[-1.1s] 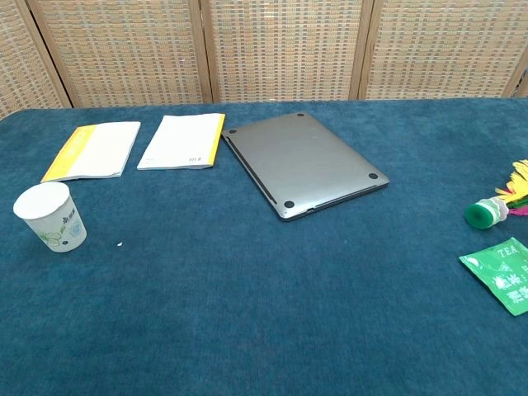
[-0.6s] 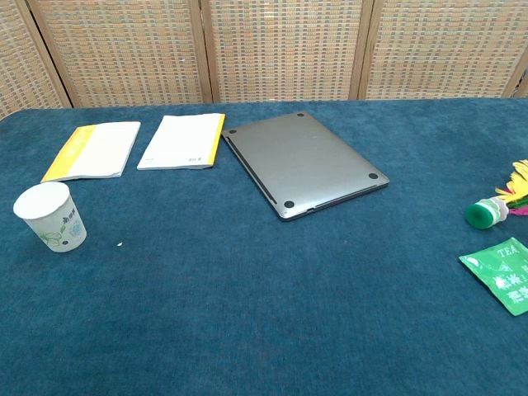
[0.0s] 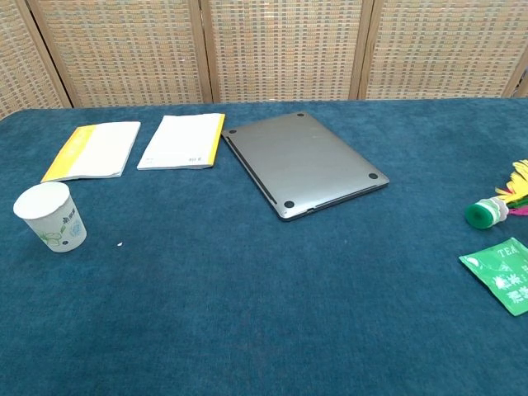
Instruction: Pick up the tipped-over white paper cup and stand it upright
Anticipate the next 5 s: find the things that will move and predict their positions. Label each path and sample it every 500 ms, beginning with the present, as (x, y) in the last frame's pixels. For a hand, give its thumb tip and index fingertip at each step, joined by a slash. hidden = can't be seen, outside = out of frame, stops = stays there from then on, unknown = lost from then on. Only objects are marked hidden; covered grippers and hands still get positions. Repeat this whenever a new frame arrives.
white paper cup: (53, 218) (53, 218) (53, 218) (52, 218) (58, 215) (98, 193) (119, 207) (91, 221) (81, 224) stops
five-fingered robot hand: outside (0, 213)/(15, 144) (14, 226)/(51, 158) (35, 229)/(66, 174) (54, 227)/(71, 189) (93, 205)/(106, 167) (111, 221)/(128, 184) (77, 238)/(100, 194) (65, 240)/(97, 175) (79, 244)/(111, 189) (88, 243)/(114, 204)

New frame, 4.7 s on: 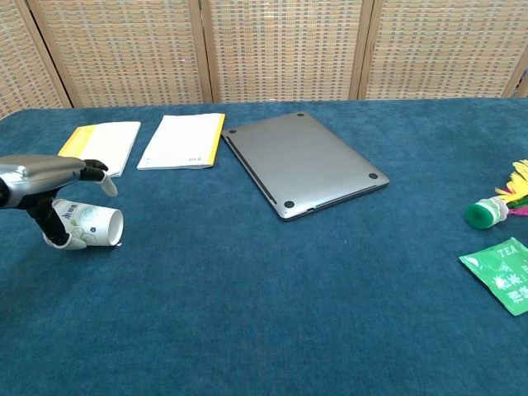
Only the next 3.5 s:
white paper cup: (81, 224) (81, 224) (98, 204) (136, 184) (129, 203) (121, 218) (114, 220) (114, 220)
five-fingered robot hand: (86, 246)/(116, 195) (90, 241)/(113, 210) (106, 216)/(124, 183) (141, 192)/(148, 151) (127, 213)/(139, 169) (111, 228)/(126, 175) (88, 220)/(101, 141) outside

